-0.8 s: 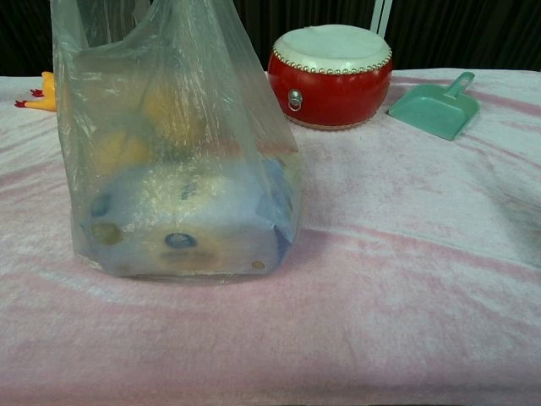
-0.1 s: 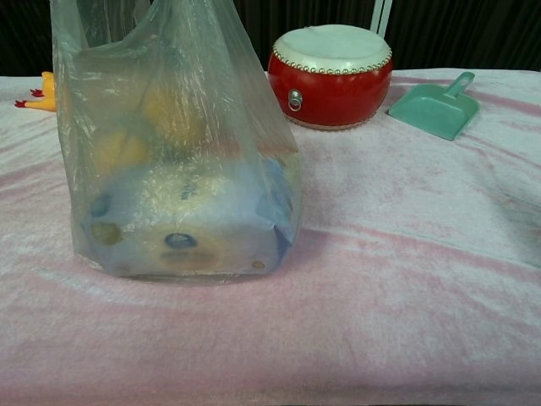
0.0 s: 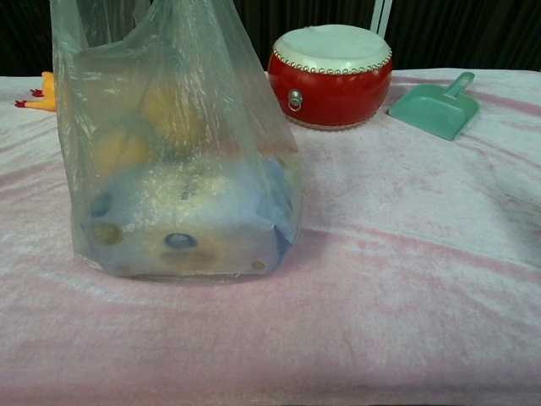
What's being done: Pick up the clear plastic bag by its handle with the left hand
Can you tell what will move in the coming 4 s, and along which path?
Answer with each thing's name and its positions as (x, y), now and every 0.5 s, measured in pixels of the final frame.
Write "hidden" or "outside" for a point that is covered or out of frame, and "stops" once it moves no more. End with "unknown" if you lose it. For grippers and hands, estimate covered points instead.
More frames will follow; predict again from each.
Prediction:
clear plastic bag of groceries: (176, 147) (176, 147) (181, 146) (184, 146) (187, 145) (211, 138) (359, 103) (166, 83) (215, 58)

